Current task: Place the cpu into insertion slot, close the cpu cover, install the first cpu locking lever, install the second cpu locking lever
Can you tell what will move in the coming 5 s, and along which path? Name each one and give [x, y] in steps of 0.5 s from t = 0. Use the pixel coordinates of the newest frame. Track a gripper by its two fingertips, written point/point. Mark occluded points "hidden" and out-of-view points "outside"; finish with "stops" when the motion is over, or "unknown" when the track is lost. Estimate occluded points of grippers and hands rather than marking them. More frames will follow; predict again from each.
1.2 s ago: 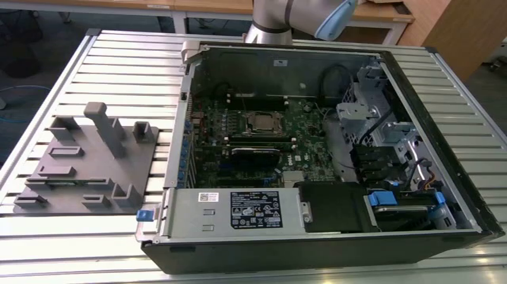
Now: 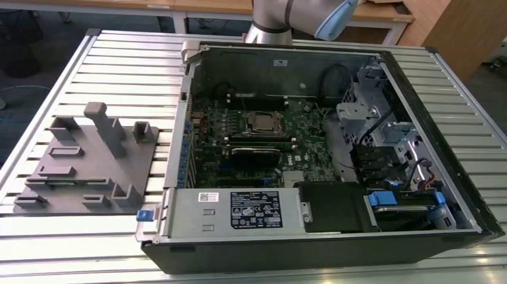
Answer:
gripper: outside outside outside outside outside outside outside outside outside [270, 2]/[270, 2] [269, 8]/[269, 8]

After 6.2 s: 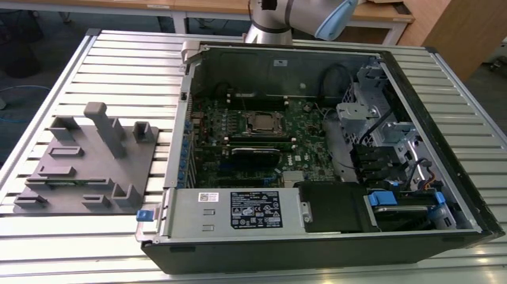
gripper: [268, 21]/[268, 21] [267, 26]/[267, 26] [267, 30]/[267, 30] [267, 35]/[267, 35] [267, 39]/[267, 39] [268, 43]/[268, 43] [268, 48]/[268, 48] [268, 52]/[268, 52] [268, 55]/[268, 55] [268, 60]/[268, 59] [268, 64]/[268, 63]

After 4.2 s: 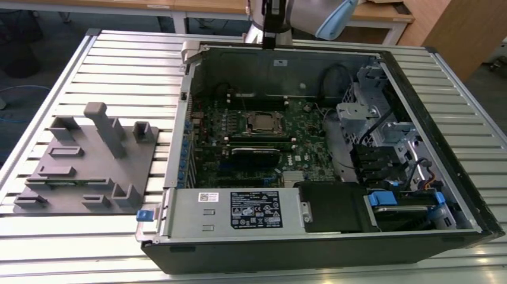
gripper: [268, 57]/[268, 57] [268, 61]/[268, 61] [268, 65]/[268, 65] [268, 69]/[268, 69] [268, 72]/[268, 72] [267, 75]/[267, 75] [267, 78]/[267, 78] [267, 81]/[267, 81] stops

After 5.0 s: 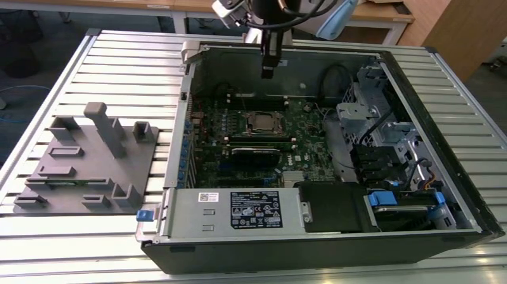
gripper: [267, 84]/[267, 84] [268, 85]/[268, 85] [271, 85]/[271, 85] [273, 85]/[273, 85] [273, 86]/[273, 86] [273, 88]/[273, 88] [273, 90]/[273, 90] [273, 93]/[273, 93] stops

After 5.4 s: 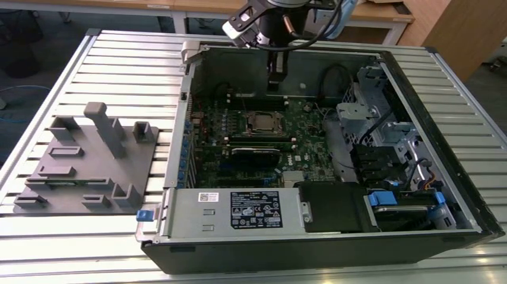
gripper: [272, 96]/[272, 96] [272, 98]/[272, 98] [271, 101]/[271, 101] [271, 104]/[271, 104] [271, 106]/[271, 106] [270, 108]/[270, 108] [270, 110]/[270, 110] stops

